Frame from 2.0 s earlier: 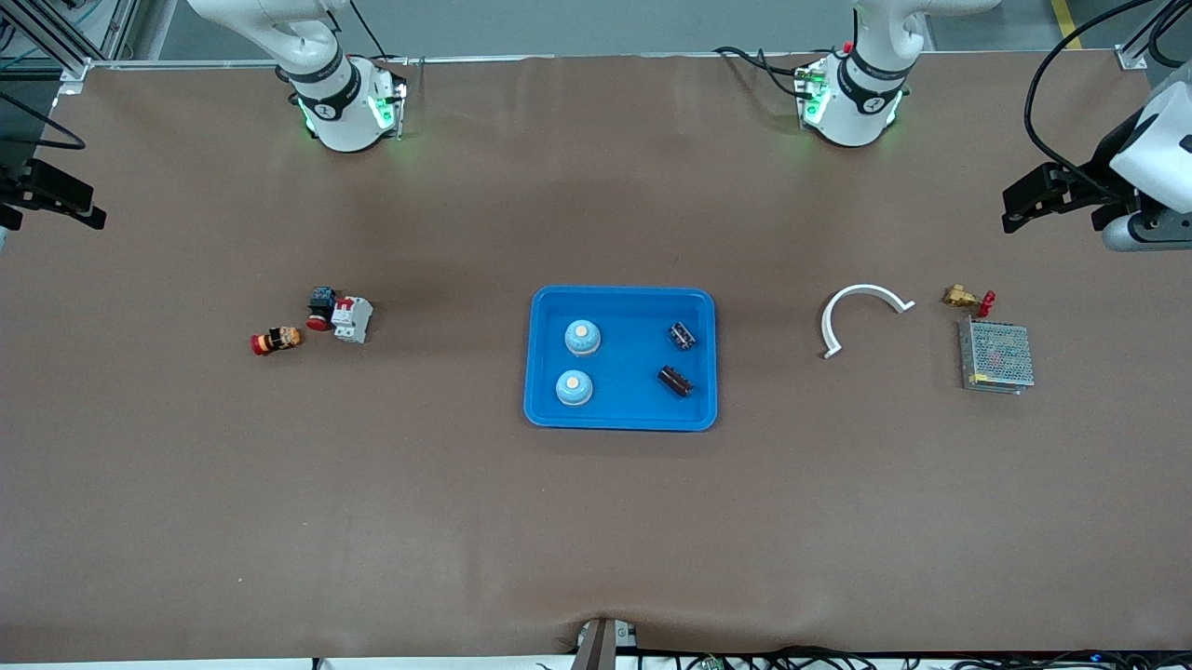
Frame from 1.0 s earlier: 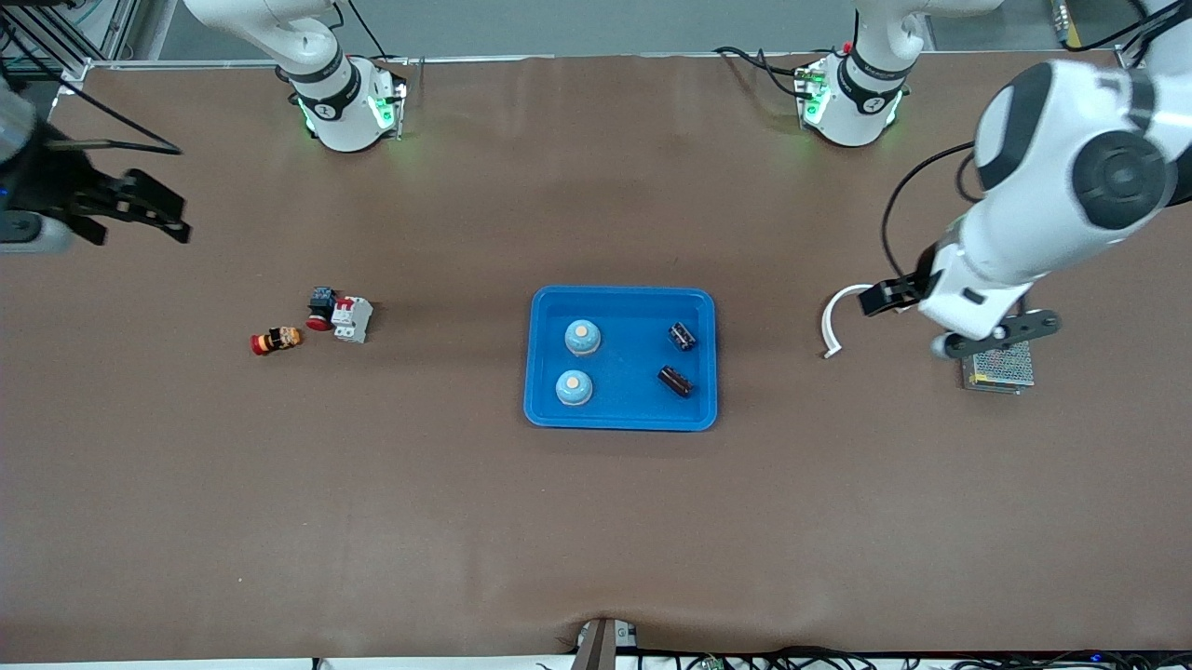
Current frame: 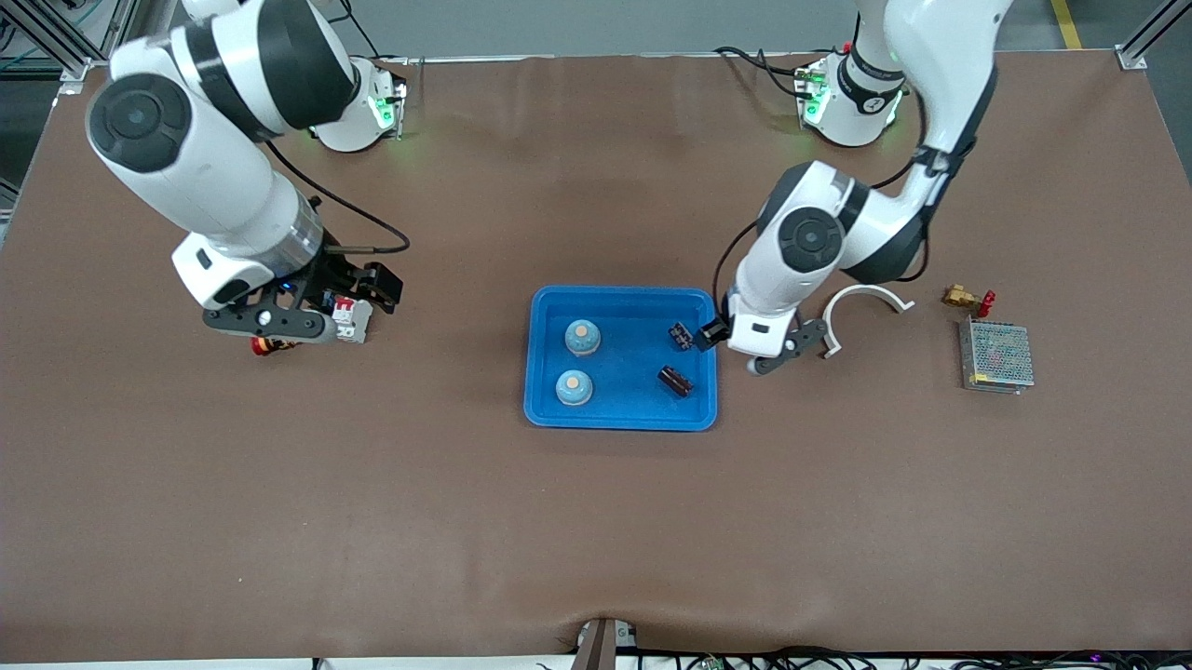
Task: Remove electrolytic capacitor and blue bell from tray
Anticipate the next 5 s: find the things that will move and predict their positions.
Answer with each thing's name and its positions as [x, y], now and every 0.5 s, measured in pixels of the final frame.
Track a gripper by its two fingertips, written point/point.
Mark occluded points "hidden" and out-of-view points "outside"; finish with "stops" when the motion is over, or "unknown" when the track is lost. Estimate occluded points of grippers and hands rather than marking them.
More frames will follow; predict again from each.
robot's left gripper: [706, 343]/[742, 320] [680, 342]/[708, 323] [667, 340]/[691, 323] [667, 335]/[684, 323] [668, 336]/[682, 326] [705, 346]/[720, 334] [795, 362]/[812, 351] [861, 367]/[878, 356] [890, 358]/[906, 348] [895, 360]/[911, 351] [902, 362]/[917, 353]
robot's right gripper: [325, 301]/[391, 307] [356, 324]/[419, 329] [370, 334]/[432, 338] [396, 340]/[457, 346] [438, 343]/[497, 346] [498, 334]/[554, 330] [517, 339]/[571, 333] [535, 335]/[587, 328] [554, 328]/[605, 321] [559, 332]/[608, 325] [558, 338]/[606, 331]

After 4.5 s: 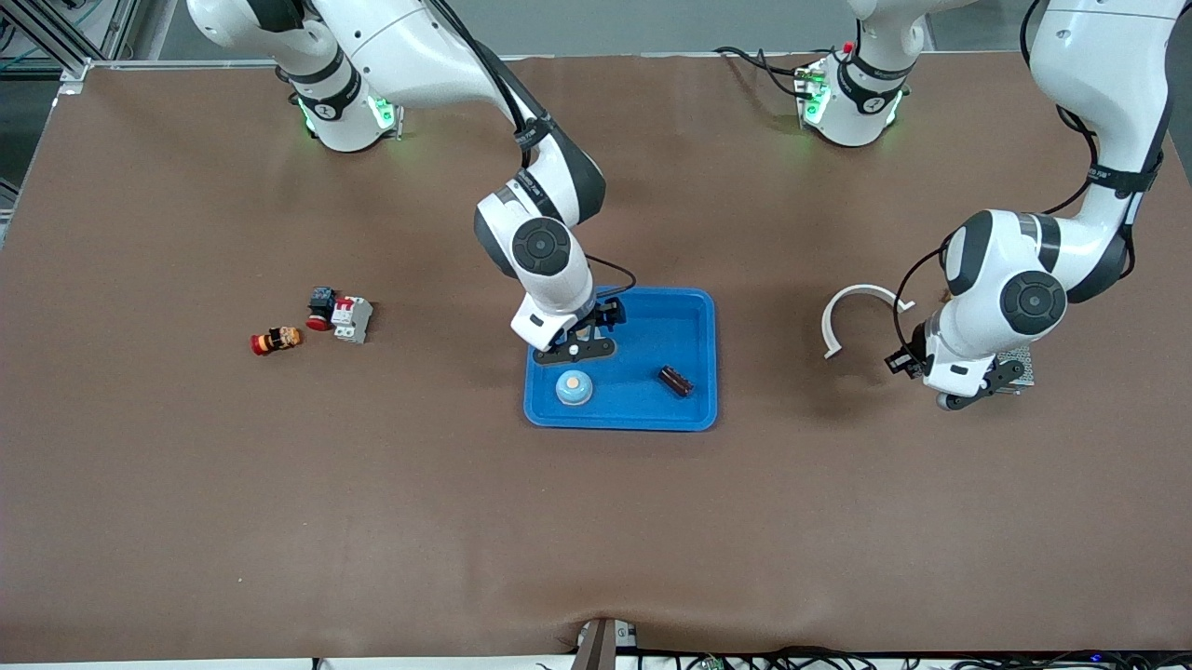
blue bell: [583, 337] hidden hidden hidden hidden hidden hidden hidden hidden hidden [335, 395]
robot's left gripper: [895, 360]/[911, 351] [902, 361]/[917, 353] [901, 363]/[919, 352] [888, 377]/[929, 354] [843, 389]/[887, 364] [772, 396]/[813, 366] [708, 393]/[747, 362] [669, 384]/[702, 353] [662, 387]/[690, 358] [660, 388]/[685, 362] [665, 383]/[676, 371]
robot's right gripper: [560, 332]/[609, 325] [558, 337]/[606, 330] [556, 343]/[603, 336] [559, 341]/[606, 333] [561, 335]/[607, 327] [561, 336]/[606, 328] [567, 337]/[601, 331] [567, 338]/[600, 332] [548, 335]/[582, 329] [443, 356]/[481, 345] [326, 398]/[360, 378]

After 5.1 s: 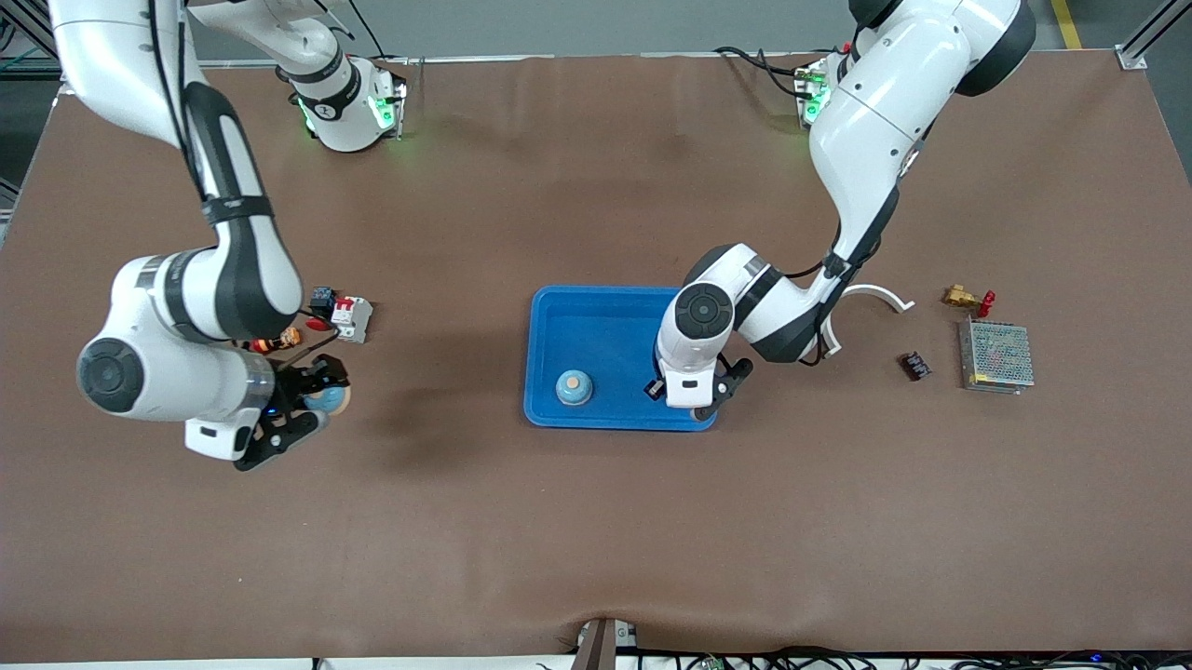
blue bell: [326, 398] [285, 423] [272, 438] [263, 447] stops
robot's left gripper: [665, 385]/[676, 373] [678, 397]/[690, 385] [763, 405]/[779, 393] [864, 408]/[881, 399] [894, 393]/[911, 387] [870, 380]/[887, 378] [857, 368]/[874, 367] [850, 364]/[869, 363] [855, 378]/[905, 375] [899, 394]/[956, 388] [951, 407]/[1015, 396]
robot's right gripper: [309, 402]/[343, 381] [268, 431]/[297, 406] [245, 452]/[273, 423] [247, 460]/[273, 432] [246, 459]/[271, 432] [244, 460]/[271, 431] [241, 467]/[278, 428] [250, 458]/[289, 423] [266, 447]/[314, 420] [329, 415]/[384, 401] [431, 376]/[487, 378]

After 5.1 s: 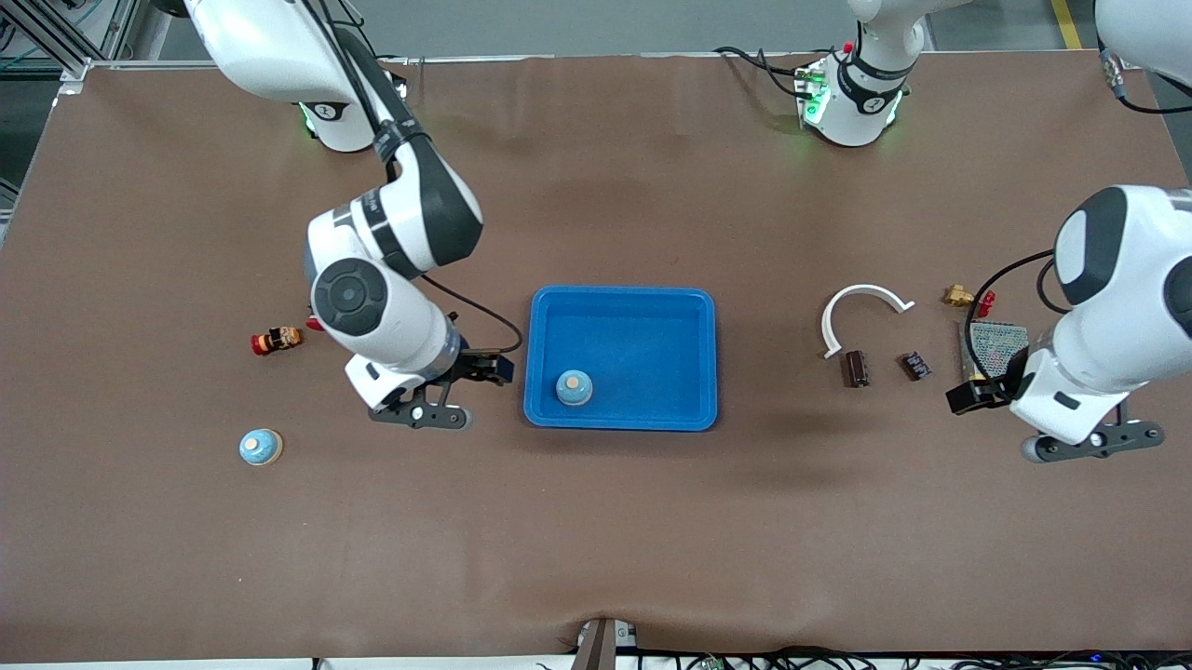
robot's left gripper: [961, 407]/[1027, 395] [1013, 376]/[1081, 357] [1026, 320]/[1101, 301] [1022, 262]/[1103, 248] [1026, 240]/[1105, 231] stops
robot's right gripper: [446, 374]/[502, 379] [483, 375]/[537, 386] [512, 378]/[563, 390] [534, 379]/[584, 388] [546, 374]/[595, 382] [543, 378]/[592, 386] [544, 381]/[591, 389] [546, 384]/[593, 392] [548, 385]/[595, 393] stops

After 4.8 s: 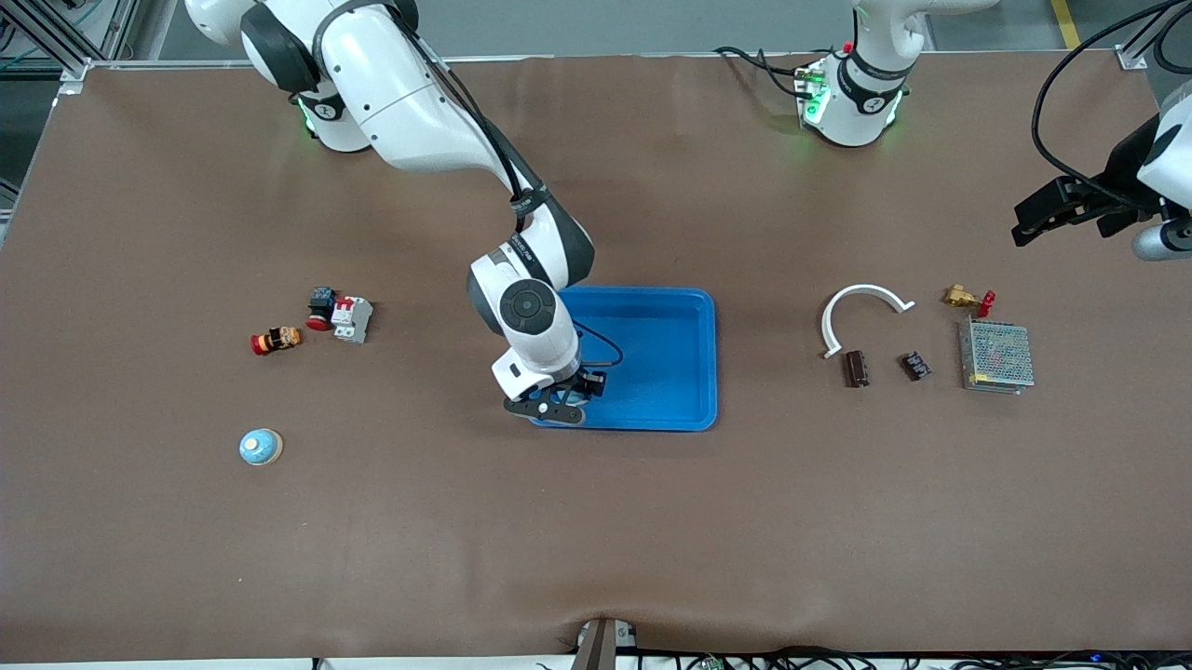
blue bell: [574, 387] [572, 385] [536, 393] [454, 416] [371, 441] [317, 448] [307, 450] stops
robot's right gripper: [556, 388]/[588, 393] [561, 388]/[593, 393] [536, 380]/[570, 384] [439, 418]/[476, 414] [353, 452]/[389, 438] [300, 459]/[331, 438] [284, 467]/[313, 443] stops

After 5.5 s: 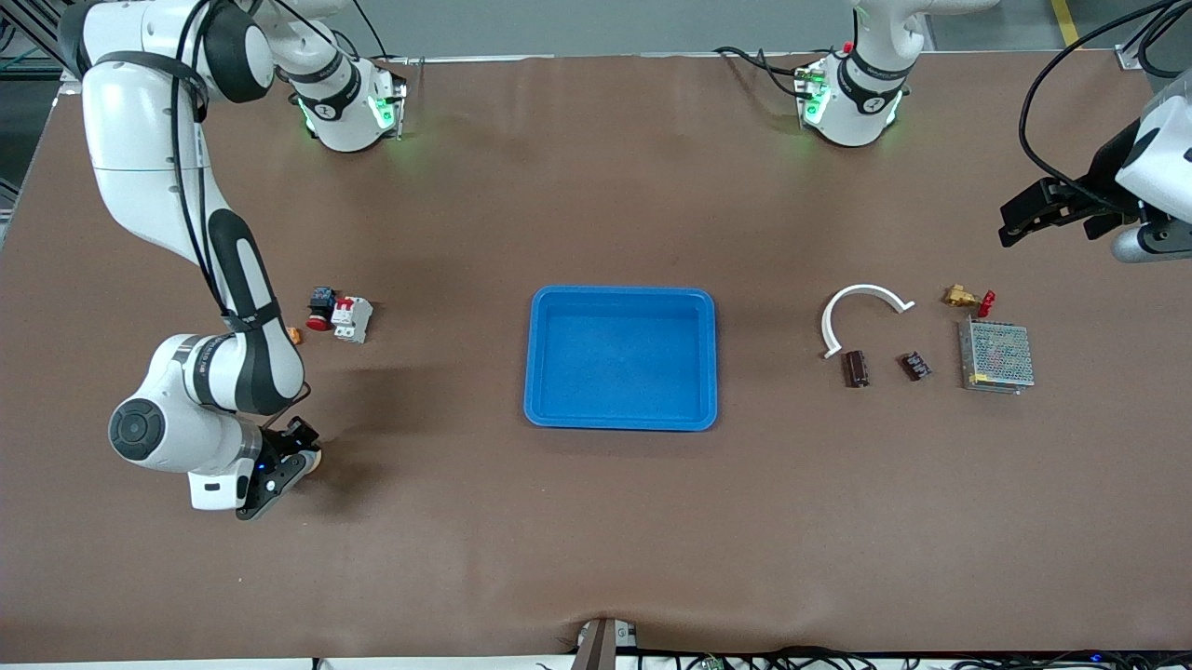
robot's right gripper: [288, 472]/[313, 448] [277, 480]/[316, 444] [276, 476]/[318, 443] [257, 444]/[307, 417] [215, 383]/[272, 363] [177, 311]/[240, 298] [154, 272]/[219, 264] [139, 269]/[205, 264] [136, 266]/[203, 261] [91, 241]/[163, 238] [72, 236]/[147, 233]

